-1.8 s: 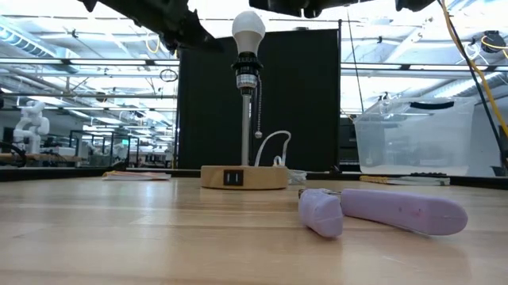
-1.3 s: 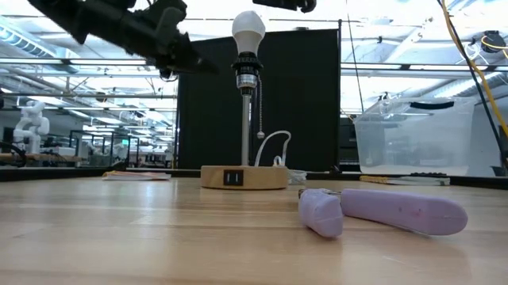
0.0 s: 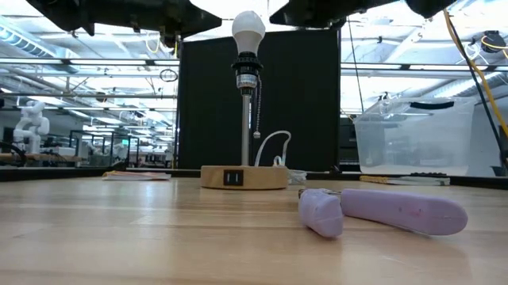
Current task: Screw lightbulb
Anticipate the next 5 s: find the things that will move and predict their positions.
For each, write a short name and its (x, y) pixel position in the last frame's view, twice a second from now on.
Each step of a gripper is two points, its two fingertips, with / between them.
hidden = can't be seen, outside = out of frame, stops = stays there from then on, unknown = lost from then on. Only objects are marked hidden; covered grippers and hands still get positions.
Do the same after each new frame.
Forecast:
robot's left gripper: (221, 22)/(221, 22) (225, 33)/(225, 33) (227, 30)/(227, 30) (232, 28)/(232, 28) (226, 20)/(226, 20) (241, 36)/(241, 36) (243, 36)/(243, 36) (244, 29)/(244, 29) (235, 35)/(235, 35) (237, 34)/(237, 34) (240, 24)/(240, 24)
robot's right gripper: (271, 17)/(271, 17) (265, 21)/(265, 21) (265, 27)/(265, 27) (264, 31)/(264, 31) (263, 31)/(263, 31) (263, 23)/(263, 23) (264, 28)/(264, 28) (268, 37)/(268, 37) (273, 38)/(273, 38) (275, 22)/(275, 22) (270, 26)/(270, 26)

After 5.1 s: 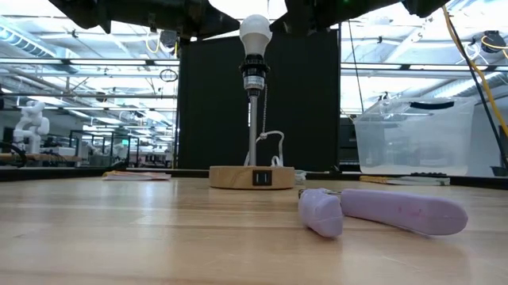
robot's left gripper: (240, 23)/(240, 23) (243, 13)/(243, 13) (235, 21)/(235, 21) (239, 22)/(239, 22) (240, 22)/(240, 22) (242, 9)/(242, 9) (234, 25)/(234, 25) (239, 28)/(239, 28) (241, 22)/(241, 22) (237, 25)/(237, 25) (230, 41)/(230, 41)

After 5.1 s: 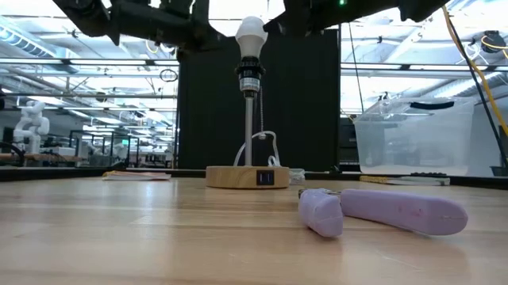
robot's left gripper: (232, 42)/(232, 42) (243, 44)/(243, 44) (246, 43)/(246, 43) (239, 20)/(239, 20) (236, 30)/(236, 30) (239, 24)/(239, 24) outside (232, 22)/(232, 22) (240, 28)/(240, 28) (242, 17)/(242, 17) (234, 7)/(234, 7)
robot's right gripper: (265, 25)/(265, 25) (267, 33)/(267, 33) (269, 41)/(269, 41) (272, 52)/(272, 52) (264, 28)/(264, 28) (270, 30)/(270, 30) (271, 39)/(271, 39) (269, 18)/(269, 18) (266, 21)/(266, 21) (271, 32)/(271, 32) (270, 31)/(270, 31)

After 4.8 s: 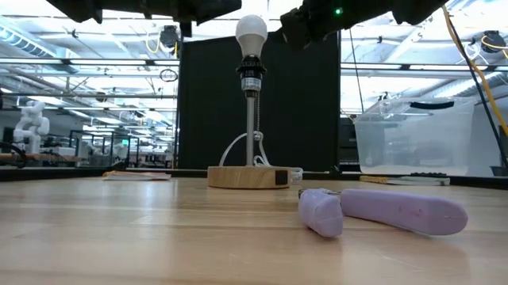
robot's left gripper: (241, 3)/(241, 3) (234, 29)/(234, 29) (239, 31)/(239, 31) (243, 14)/(243, 14) (234, 13)/(234, 13) (237, 24)/(237, 24) (248, 18)/(248, 18) (239, 3)/(239, 3) (236, 34)/(236, 34) (241, 35)/(241, 35) (241, 36)/(241, 36)
robot's right gripper: (271, 36)/(271, 36) (263, 16)/(263, 16) (265, 24)/(265, 24) (268, 35)/(268, 35) (267, 40)/(267, 40) (266, 24)/(266, 24) (268, 34)/(268, 34) (269, 45)/(269, 45) (259, 11)/(259, 11) (260, 19)/(260, 19) (267, 31)/(267, 31)

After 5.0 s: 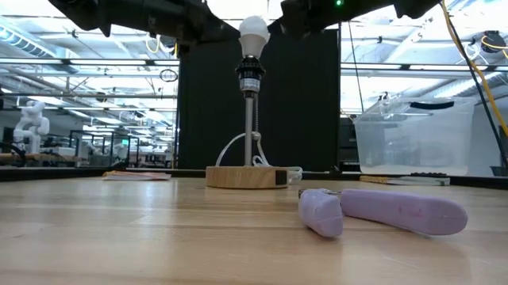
white light bulb: (253, 38) (252, 37) (252, 36) (252, 36) (255, 32) (259, 27) (263, 22) (301, 63) (324, 122) (330, 150) (335, 162)
robot's left gripper: (241, 36)/(241, 36) (239, 23)/(239, 23) (229, 24)/(229, 24) (228, 27)/(228, 27) (228, 30)/(228, 30) (228, 32)/(228, 32) (226, 46)/(226, 46) stops
robot's right gripper: (267, 31)/(267, 31) (267, 44)/(267, 44) (265, 54)/(268, 55) (245, 41)/(259, 54) (237, 36)/(249, 48) (236, 21)/(246, 30) (244, 18)/(254, 22) (290, 66)/(298, 66) (320, 125)/(327, 124) (329, 170)/(337, 168) (335, 176)/(341, 176)

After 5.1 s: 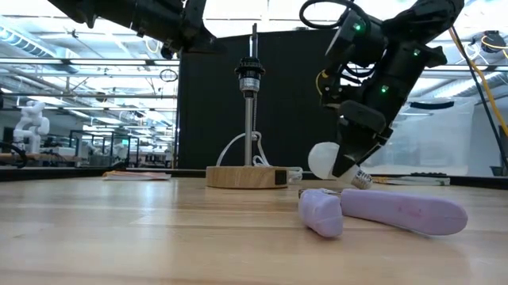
robot's left gripper: (226, 48)/(226, 48) (226, 35)/(226, 35) (189, 5)/(189, 5) (163, 45)/(163, 45) (149, 58)/(149, 58) (145, 69)/(145, 69) (136, 75)/(136, 75) stops
robot's right gripper: (334, 175)/(339, 175) (329, 173)/(335, 172) (313, 145)/(318, 143) (313, 96)/(313, 96) (368, 78)/(368, 78) (379, 73)/(379, 73) (391, 75)/(391, 75) (398, 71)/(398, 71) stops

